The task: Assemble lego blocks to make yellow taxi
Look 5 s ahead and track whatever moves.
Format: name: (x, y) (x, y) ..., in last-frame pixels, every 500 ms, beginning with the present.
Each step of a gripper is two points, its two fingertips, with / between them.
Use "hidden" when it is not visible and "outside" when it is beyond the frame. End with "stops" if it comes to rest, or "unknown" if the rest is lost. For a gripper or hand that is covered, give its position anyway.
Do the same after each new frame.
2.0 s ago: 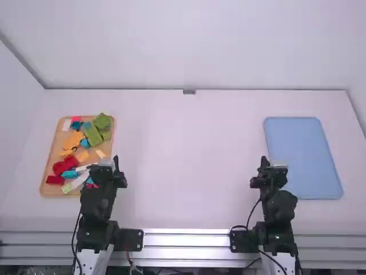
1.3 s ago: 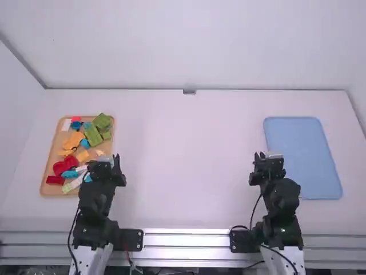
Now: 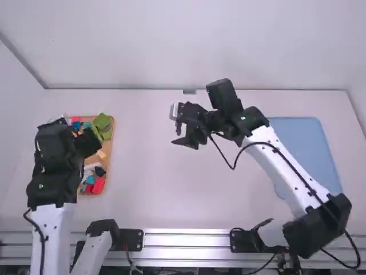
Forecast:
yellow toy car chassis: (74, 140) (74, 140) (74, 140) (74, 140) (74, 140) (74, 140) (74, 140) (70, 123) (101, 122) (156, 132) (186, 162)
robot's left gripper: (68, 144)/(91, 132) (41, 139)/(67, 120) (29, 143)/(52, 121) (33, 128)/(57, 112) (51, 137)/(73, 126) (58, 138)/(75, 141) (65, 143)/(75, 150) (62, 137)/(72, 141) (92, 114)/(102, 124) (147, 126)/(152, 139) (179, 158)/(181, 170)
robot's right gripper: (173, 141)/(176, 117) (155, 133)/(154, 106) (151, 126)/(154, 99) (148, 126)/(151, 99) (148, 126)/(152, 99) (149, 123)/(154, 97) (150, 117)/(158, 92) (150, 116)/(158, 91) (164, 116)/(173, 94) (182, 144)/(182, 112) (208, 147)/(213, 117)

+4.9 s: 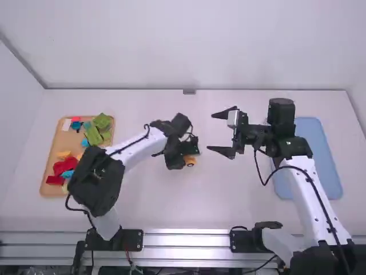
yellow toy car chassis: (185, 160) (187, 169) stops
robot's left gripper: (175, 153)/(178, 165) (180, 163)/(182, 174) (176, 157)/(180, 178) (134, 124)/(154, 137) (77, 136)/(103, 125) (55, 156)/(76, 135) (58, 155)/(80, 140) (68, 149)/(88, 153) (71, 148)/(82, 161) (77, 149)/(85, 163) (77, 154)/(85, 165)
robot's right gripper: (206, 147)/(210, 117) (212, 155)/(219, 125) (205, 152)/(213, 122) (192, 137)/(200, 108) (169, 129)/(174, 101) (156, 126)/(159, 100) (156, 125)/(158, 99) (161, 119)/(165, 94) (161, 112)/(168, 88) stops

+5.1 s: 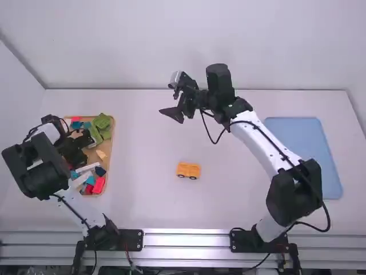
yellow lego block: hidden hidden hidden hidden hidden hidden hidden hidden (150, 107) (164, 105) (170, 104)
robot's left gripper: (77, 154)/(85, 164) (79, 154)/(86, 163) (81, 156)/(85, 160) (82, 156)/(86, 161) (80, 156)/(86, 161) (80, 157)/(83, 161) (79, 143)/(83, 147) (102, 113)/(105, 118) (159, 108)/(158, 115) (172, 104)/(171, 112) (172, 103)/(171, 111)
robot's right gripper: (160, 111)/(168, 86) (160, 111)/(168, 87) (160, 111)/(168, 87) (161, 111)/(169, 87) (161, 112)/(169, 88) (161, 112)/(169, 88) (161, 112)/(169, 88) (166, 112)/(171, 87) (167, 116)/(167, 89) (170, 113)/(169, 93) (166, 108)/(166, 100)

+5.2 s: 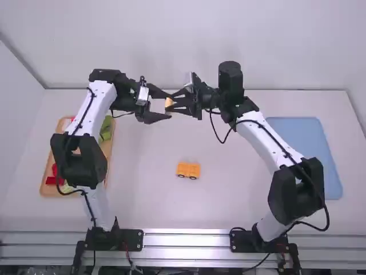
yellow lego block: (169, 104) (190, 107) hidden hidden hidden (215, 165) (213, 169) stops
robot's left gripper: (173, 98)/(171, 115) (172, 96)/(171, 119) (147, 112)/(161, 115) (130, 98)/(155, 102) (130, 120)/(153, 121) (130, 119)/(153, 120) (129, 118)/(153, 119) (130, 119)/(153, 120) (130, 119)/(153, 121) (124, 127)/(148, 128) (166, 144)/(172, 169)
robot's right gripper: (166, 106)/(166, 102) (182, 99)/(185, 95) (201, 119)/(206, 115) (210, 147)/(214, 143) (216, 164)/(221, 162) (214, 160)/(219, 163) (216, 165)/(217, 171) (220, 158)/(223, 177) (215, 130)/(234, 142) (218, 133)/(223, 112) (221, 148)/(214, 124)

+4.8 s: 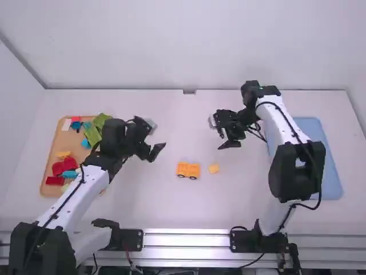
yellow lego block: (214, 168) (214, 168) (214, 168) (214, 168) (214, 169) (215, 169) (215, 169) (213, 172) (206, 166) (200, 162) (198, 163)
robot's left gripper: (147, 129)/(164, 144) (175, 149)/(176, 175) (180, 154)/(180, 177) (185, 151)/(184, 174) (186, 155)/(186, 176) (184, 156)/(184, 178) (183, 158)/(184, 180) (184, 159)/(184, 181) (188, 162)/(187, 183) (190, 162)/(190, 174) (190, 160)/(190, 172)
robot's right gripper: (218, 148)/(211, 125) (219, 150)/(215, 126) (211, 169)/(210, 147) (215, 172)/(214, 152) (213, 173)/(212, 163) (213, 179)/(211, 166) (215, 173)/(215, 163) (213, 175)/(213, 169) (209, 167)/(208, 161) (199, 163)/(199, 158) (199, 163)/(200, 157)

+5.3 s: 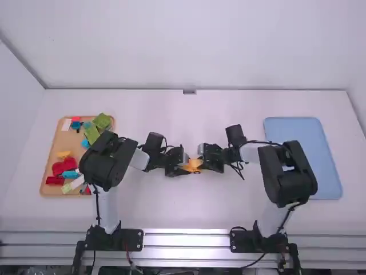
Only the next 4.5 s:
robot's right gripper: (197, 166)/(197, 160) (198, 166)/(198, 161) (202, 165)/(203, 156) (195, 161)/(195, 161) (201, 162)/(201, 162) (194, 163)/(194, 163) (197, 167)/(197, 167) (197, 162)/(197, 162) (197, 163)/(197, 163) (204, 150)/(210, 128)

